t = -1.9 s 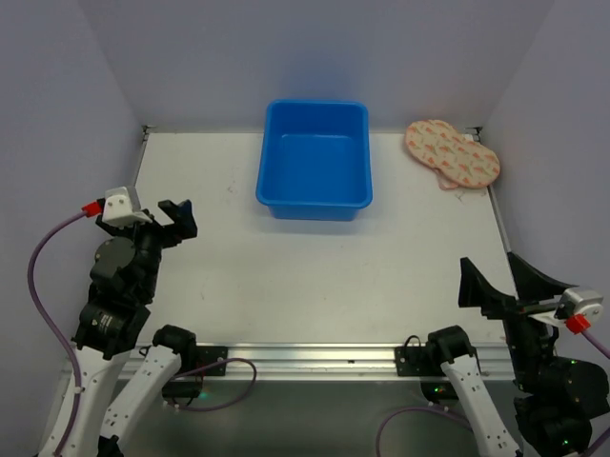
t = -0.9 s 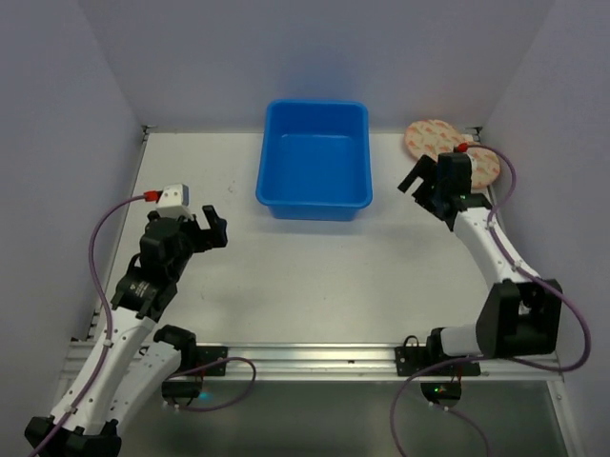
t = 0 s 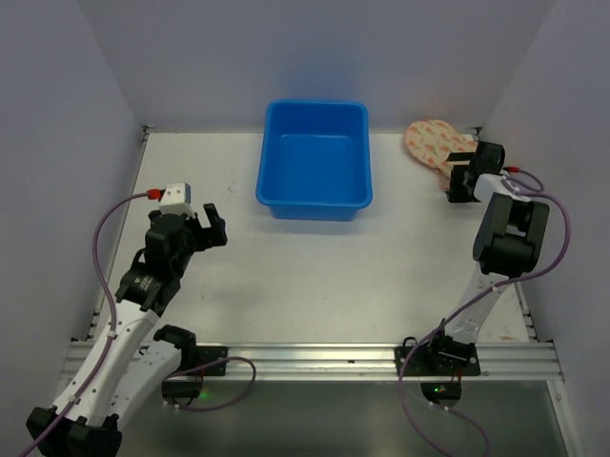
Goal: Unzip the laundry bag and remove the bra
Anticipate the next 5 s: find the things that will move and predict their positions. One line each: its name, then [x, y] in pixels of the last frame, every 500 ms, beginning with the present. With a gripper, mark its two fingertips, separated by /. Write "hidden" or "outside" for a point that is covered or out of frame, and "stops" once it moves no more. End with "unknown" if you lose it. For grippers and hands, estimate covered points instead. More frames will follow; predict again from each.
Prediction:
peach floral mesh laundry bag: [451, 154] [451, 154] [447, 163] [433, 194] [418, 226] [362, 263] [334, 296] [333, 300] [334, 301] [332, 301] [322, 298]
robot's left gripper: [188, 224]/[223, 220] [184, 225]/[219, 219] [182, 224]/[218, 219] [179, 223]/[215, 217] [195, 218]/[230, 216] [220, 209]/[251, 214] [234, 218]/[262, 225] [276, 253]/[302, 265] [291, 268]/[318, 277] [297, 267]/[320, 271] [296, 268]/[296, 268]
robot's right gripper: [449, 162]/[448, 191] [451, 162]/[447, 185] [449, 177]/[448, 177] [441, 185]/[441, 186] [443, 211]/[443, 212] [379, 254]/[379, 254] [353, 274]/[370, 276] [369, 267]/[394, 272] [363, 274]/[385, 278] stops

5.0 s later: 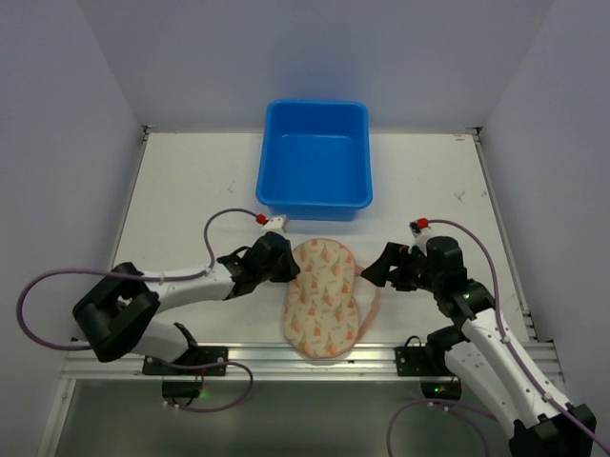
peach floral mesh laundry bag: [323, 298] [303, 293] [318, 287] [326, 277] [326, 270] [326, 270] [326, 270] [322, 270] [306, 265] [286, 257] [287, 250]
robot's left gripper: [298, 269]/[298, 269] [248, 278]/[276, 268] [280, 301]/[305, 305] [308, 288]/[331, 285] [296, 255]/[322, 255] [278, 295]/[304, 292] [297, 292]/[315, 284] [303, 289]/[303, 289] [292, 269]/[292, 269] [270, 270]/[270, 270] [278, 260]/[278, 260]
robot's right gripper: [362, 273]/[384, 275] [362, 273]/[384, 275] [363, 272]/[384, 275] [363, 273]/[384, 274] [363, 280]/[383, 285] [350, 281]/[365, 287] [348, 275]/[362, 280] [352, 272]/[366, 274] [354, 273]/[368, 267] [327, 286]/[339, 277] [311, 291]/[320, 287]

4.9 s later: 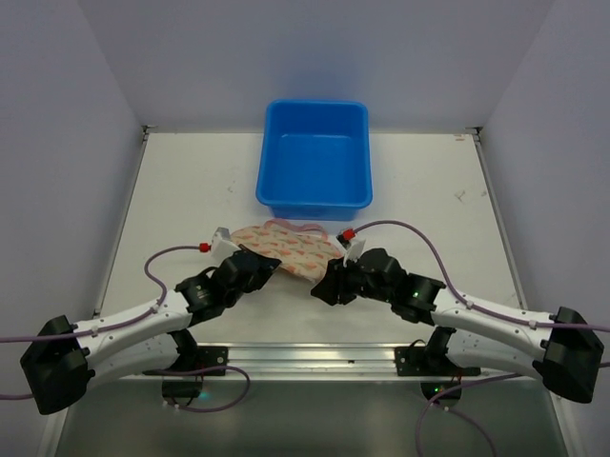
peach floral mesh laundry bag: [287, 250] [289, 249] [291, 248] [292, 248] [293, 248] [295, 248] [297, 248] [297, 252] [302, 256] [298, 256] [290, 255]
robot's left gripper: [278, 260]/[278, 260] [281, 257]/[281, 257] [282, 256]/[282, 256] [283, 256]/[283, 256] [283, 256]/[283, 256] [286, 254]/[286, 254] [287, 254]/[287, 254] [285, 255]/[285, 255] [273, 264]/[274, 263] [268, 276]/[290, 264] [276, 283]/[298, 272]
robot's right gripper: [312, 291]/[320, 287] [308, 289]/[319, 287] [309, 283]/[319, 281] [306, 278]/[315, 276] [313, 276]/[327, 275] [309, 271]/[320, 269] [316, 269]/[317, 269] [332, 273]/[332, 273] [341, 284]/[341, 284] [316, 292]/[316, 292] [303, 288]/[304, 288]

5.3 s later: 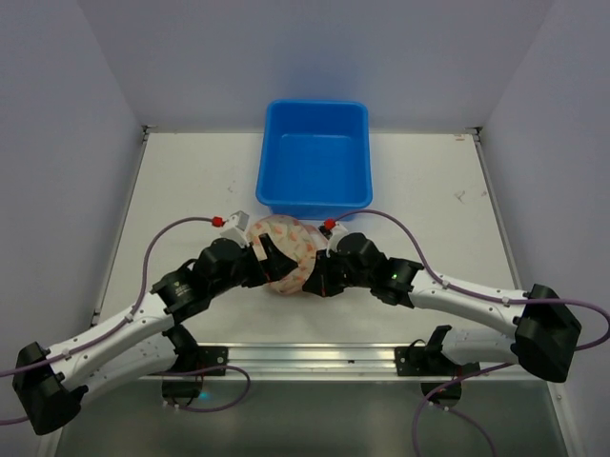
peach floral mesh laundry bag: [289, 254] [290, 254] [289, 253] [293, 254] [316, 254] [325, 259] [320, 259] [327, 259] [329, 261] [325, 266] [341, 265]
robot's left gripper: [271, 270]/[296, 264] [274, 272]/[298, 290] [290, 280]/[305, 298] [304, 287]/[305, 288] [301, 283]/[301, 283] [291, 276]/[313, 302] [319, 278]/[332, 300] [323, 282]/[323, 282] [299, 267]/[321, 295] [318, 275]/[330, 297] [321, 279]/[321, 279]
robot's right gripper: [304, 287]/[304, 287] [312, 287]/[312, 287] [314, 289]/[314, 289] [315, 289]/[315, 289] [349, 278]/[349, 278] [342, 288]/[343, 288] [331, 290]/[331, 290] [342, 283]/[343, 283] [352, 286]/[352, 286] [332, 293]/[333, 292] [346, 282]/[346, 282]

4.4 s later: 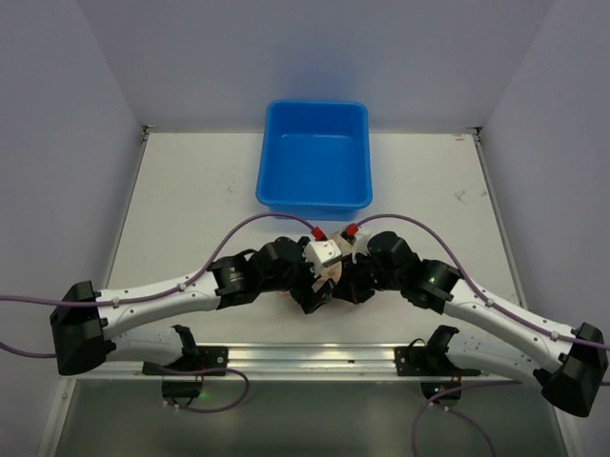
peach floral mesh laundry bag: [322, 266] [339, 265] [347, 270] [335, 281] [329, 279] [331, 270] [318, 272] [308, 272] [309, 269] [305, 264] [303, 262]
robot's left gripper: [316, 271]/[331, 298] [323, 280]/[323, 281] [300, 263]/[321, 291] [317, 269]/[332, 298] [325, 283]/[325, 283] [296, 266]/[303, 274] [306, 261]/[324, 291] [328, 285]/[328, 286] [310, 274]/[310, 274] [298, 259]/[318, 289] [327, 285]/[329, 289]
robot's right gripper: [333, 293]/[333, 293] [340, 285]/[341, 285] [354, 285]/[354, 284] [330, 295]/[330, 295] [334, 291]/[334, 290] [353, 286]/[353, 285] [335, 289]/[336, 289] [332, 289]/[333, 289] [351, 283]/[351, 282] [338, 292]/[339, 292] [331, 290]/[331, 290]

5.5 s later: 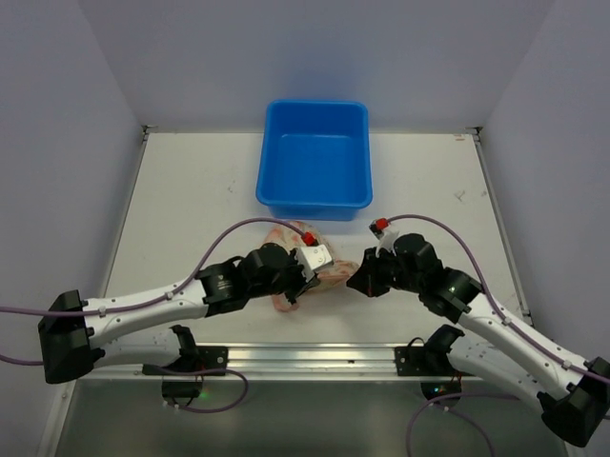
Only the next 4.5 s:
peach floral mesh laundry bag: [306, 261] [308, 258] [309, 256] [309, 258] [317, 258] [319, 265] [322, 282] stops
robot's left gripper: [319, 280]/[319, 280] [301, 260]/[320, 290] [318, 272]/[329, 301] [324, 287]/[324, 287] [323, 280]/[323, 280] [318, 273]/[331, 304] [310, 235]/[336, 256] [204, 210]/[237, 206] [193, 227]/[226, 223] [192, 226]/[226, 222]
robot's right gripper: [348, 282]/[348, 282] [338, 294]/[338, 293] [323, 294]/[324, 294] [329, 290]/[329, 290] [351, 280]/[352, 280] [353, 282]/[366, 280] [353, 275]/[378, 271] [302, 266]/[324, 257] [280, 277]/[294, 270] [287, 282]/[295, 278]

